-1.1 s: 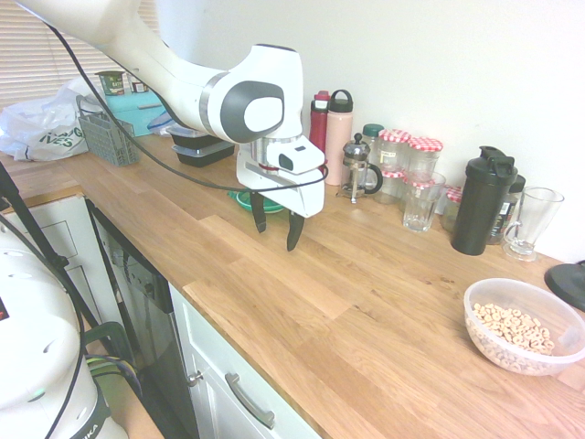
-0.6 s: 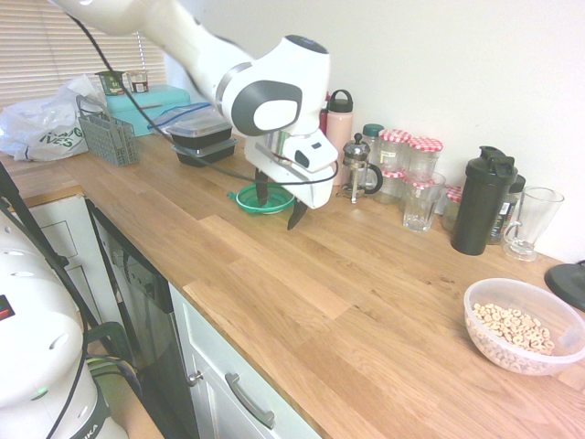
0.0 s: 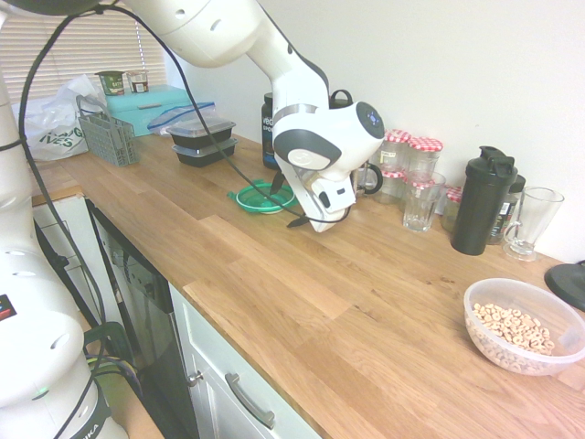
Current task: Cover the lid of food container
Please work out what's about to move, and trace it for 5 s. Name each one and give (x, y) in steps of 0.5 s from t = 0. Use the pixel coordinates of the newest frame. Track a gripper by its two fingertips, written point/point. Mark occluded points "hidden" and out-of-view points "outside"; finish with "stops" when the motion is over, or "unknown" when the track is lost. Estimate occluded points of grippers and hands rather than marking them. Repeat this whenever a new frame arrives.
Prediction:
green lid with white handle: (265, 198) (265, 198) (265, 198) (264, 198) (260, 197) (255, 196) (275, 175) (296, 153) (359, 170) (433, 197) (507, 224)
gripper: (290, 223)/(274, 193) (285, 218)/(274, 189) (278, 214)/(268, 185) (278, 215)/(269, 189) (274, 214)/(269, 199) (270, 208)/(269, 205) (277, 165)/(277, 165) (310, 140)/(310, 140) (356, 145)/(356, 145) (434, 128)/(434, 128) (513, 168)/(513, 168)

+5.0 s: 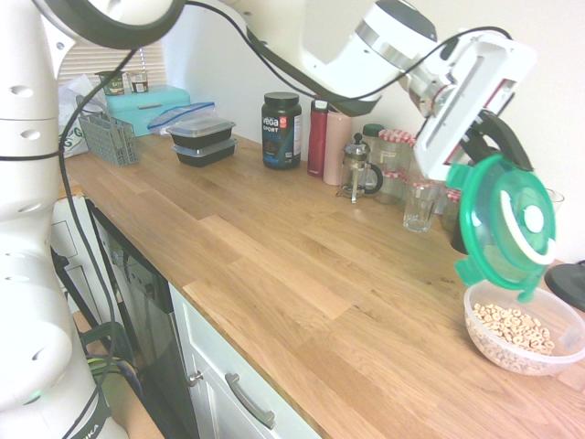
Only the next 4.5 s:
green lid with white handle: (507, 224) (549, 257) (583, 285) (569, 286) (554, 287) (539, 287) (523, 286) (506, 288) (495, 294) (495, 294)
clear plastic bowl of cereal: (525, 327) (525, 327) (524, 326) (518, 322) (512, 318) (506, 314) (500, 311) (496, 308) stops
gripper: (513, 168)/(513, 168) outside outside (582, 251)/(582, 251) (567, 238)/(567, 238) (542, 241)/(542, 241) (528, 238)/(528, 238) (485, 239)/(475, 246) (454, 246)/(431, 253) (379, 211)/(356, 203)

